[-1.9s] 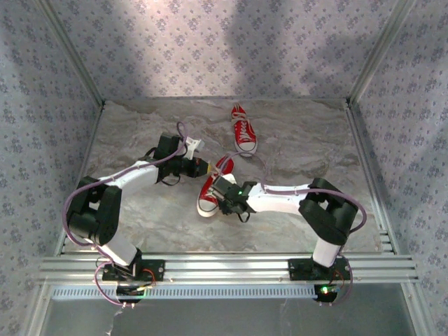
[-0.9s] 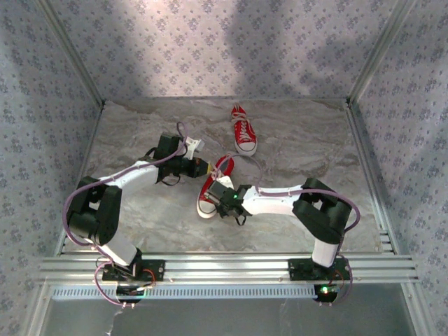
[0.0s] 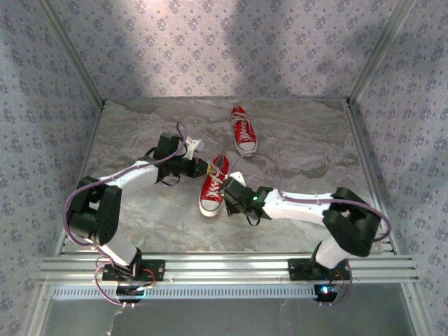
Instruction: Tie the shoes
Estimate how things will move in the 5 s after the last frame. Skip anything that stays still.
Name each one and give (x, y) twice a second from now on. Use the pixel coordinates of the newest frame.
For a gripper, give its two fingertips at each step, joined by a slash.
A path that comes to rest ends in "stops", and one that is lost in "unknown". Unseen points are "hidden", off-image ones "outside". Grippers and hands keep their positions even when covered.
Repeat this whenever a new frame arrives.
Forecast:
robot's right gripper: (234, 200)/(234, 200) (236, 187)/(236, 187) (232, 168)/(233, 168) (220, 158)/(220, 157) (213, 155)/(218, 154) (219, 163)/(225, 162) (222, 167)/(230, 167) (222, 171)/(228, 171) (227, 170)/(227, 170) (227, 181)/(227, 181) (229, 191)/(230, 191)

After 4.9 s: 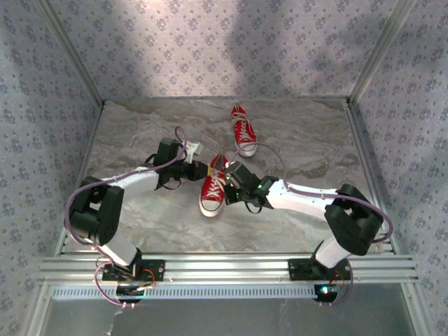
robot's right gripper: (228, 190)/(228, 190) (231, 192)/(231, 192) (231, 170)/(231, 170) (215, 155)/(216, 155) (212, 157)/(217, 155) (214, 158)/(222, 157) (215, 166)/(223, 165) (219, 171)/(225, 170) (224, 169)/(230, 168) (214, 173)/(219, 172) (213, 172)/(217, 172)

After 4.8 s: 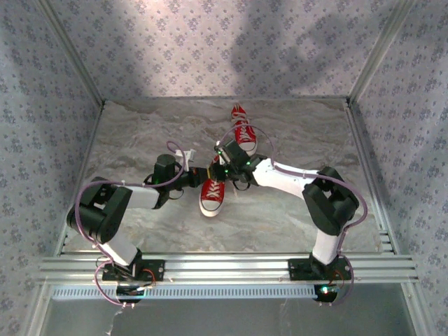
robot's right gripper: (212, 173)/(218, 172) (214, 171)/(215, 171) (220, 175)/(220, 175) (223, 174)/(223, 174) (219, 174)/(225, 173) (218, 175)/(223, 174) (221, 174)/(221, 174) (224, 173)/(225, 173) (224, 178)/(225, 178) (222, 177)/(223, 177) (221, 170)/(226, 170)

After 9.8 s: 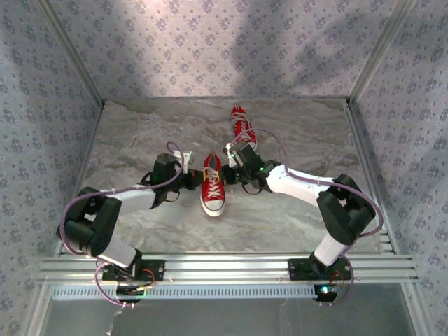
robot's right gripper: (220, 174)/(221, 174) (221, 180)/(222, 180) (217, 173)/(223, 172) (211, 172)/(218, 172) (213, 171)/(213, 171) (215, 174)/(216, 174) (213, 171)/(219, 171) (213, 171)/(219, 171) (211, 172)/(218, 172) (214, 174)/(215, 174) (215, 175)/(216, 175)

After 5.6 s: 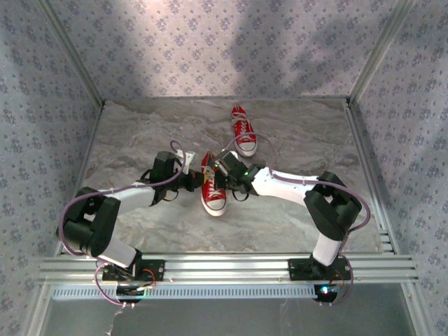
robot's right gripper: (221, 179)/(221, 179) (218, 178)/(225, 178) (220, 173)/(221, 173) (215, 172)/(215, 172) (213, 171)/(215, 171) (212, 172)/(216, 172) (213, 175)/(216, 174) (215, 174)/(216, 174) (217, 174)/(217, 174) (220, 175)/(221, 175) (220, 182)/(220, 182)

